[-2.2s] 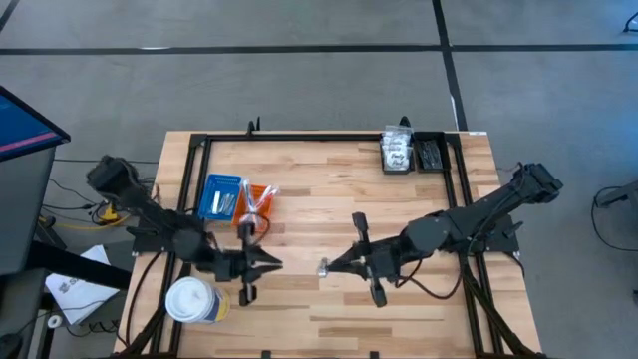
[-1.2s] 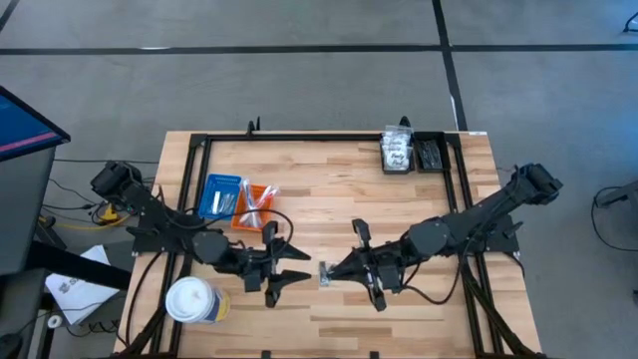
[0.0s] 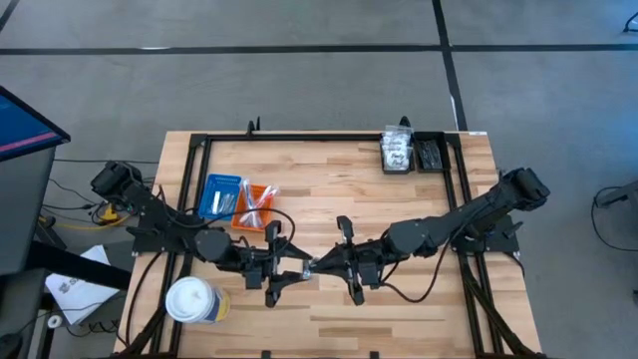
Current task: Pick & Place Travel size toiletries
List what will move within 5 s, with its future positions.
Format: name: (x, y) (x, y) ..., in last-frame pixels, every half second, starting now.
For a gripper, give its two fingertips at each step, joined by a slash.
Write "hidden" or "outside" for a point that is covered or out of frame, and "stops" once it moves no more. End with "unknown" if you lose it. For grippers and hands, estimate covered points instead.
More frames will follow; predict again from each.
small silver toiletry packet: (307, 269) (307, 269) (307, 269) (303, 253) (300, 238) (292, 212) hidden (223, 202) stops
robot's left gripper: (313, 260)/(313, 277) (313, 260)/(313, 277) (316, 259)/(316, 267) (316, 263)/(316, 264) (310, 243)/(310, 244) (285, 197)/(285, 198) (250, 172)/(250, 172) (233, 189)/(233, 189) (221, 200)/(223, 201) (224, 190)/(231, 193) (272, 197)/(272, 197)
robot's right gripper: (311, 271)/(311, 271) (311, 271)/(311, 271) (311, 270)/(311, 270) (310, 268)/(309, 265) (313, 252)/(316, 231) (328, 227)/(331, 207) (339, 229)/(337, 214) (341, 237)/(338, 221) stops

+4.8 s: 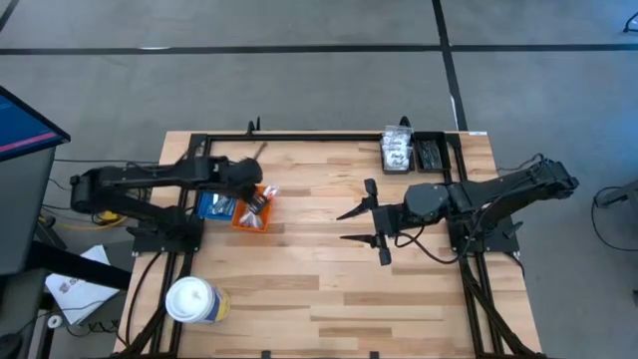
robot's left gripper: (252, 188)/(252, 189) (279, 206)/(279, 206) (277, 197)/(277, 197) (274, 193)/(274, 193) (275, 196)/(275, 196) (272, 198)/(272, 198) (278, 192)/(278, 192) (300, 194)/(300, 194) (310, 221)/(310, 221) (318, 227)/(318, 227) (315, 230)/(315, 230)
robot's right gripper: (341, 237)/(338, 221) (341, 238)/(338, 222) (341, 239)/(338, 222) (342, 239)/(338, 222) (342, 239)/(338, 222) (342, 239)/(339, 223) (344, 234)/(341, 218) (342, 196)/(342, 182) (389, 178)/(391, 164) (396, 179)/(399, 167) (397, 191)/(399, 179)

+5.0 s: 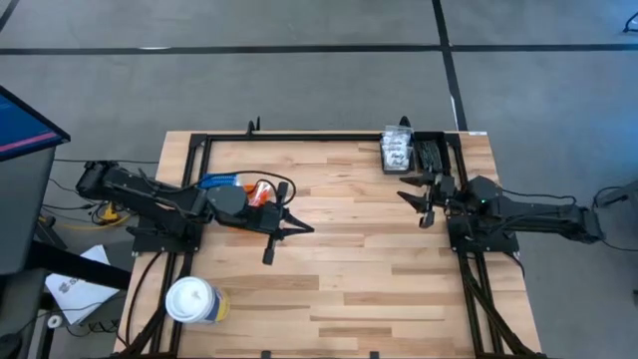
robot's left gripper: (315, 230)/(315, 230) (314, 231)/(314, 231) (314, 231)/(314, 231) (314, 231)/(314, 231) (314, 230)/(314, 230) (303, 201)/(303, 201) (276, 190)/(276, 190) (249, 184)/(249, 184) (247, 191)/(247, 191) stops
robot's right gripper: (397, 191)/(399, 179) (406, 200)/(407, 187) (402, 207)/(403, 195) stops

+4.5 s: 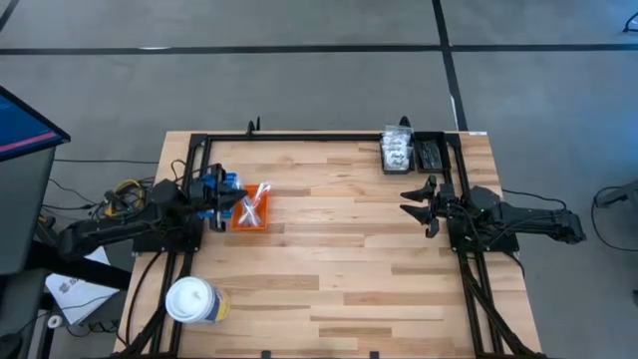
robot's left gripper: (248, 192)/(248, 192) (250, 191)/(250, 192) (252, 195)/(252, 196) (257, 198)/(257, 199) (244, 193)/(244, 194) (247, 199)/(247, 200) (250, 206)/(249, 207) (250, 218)/(250, 219) stops

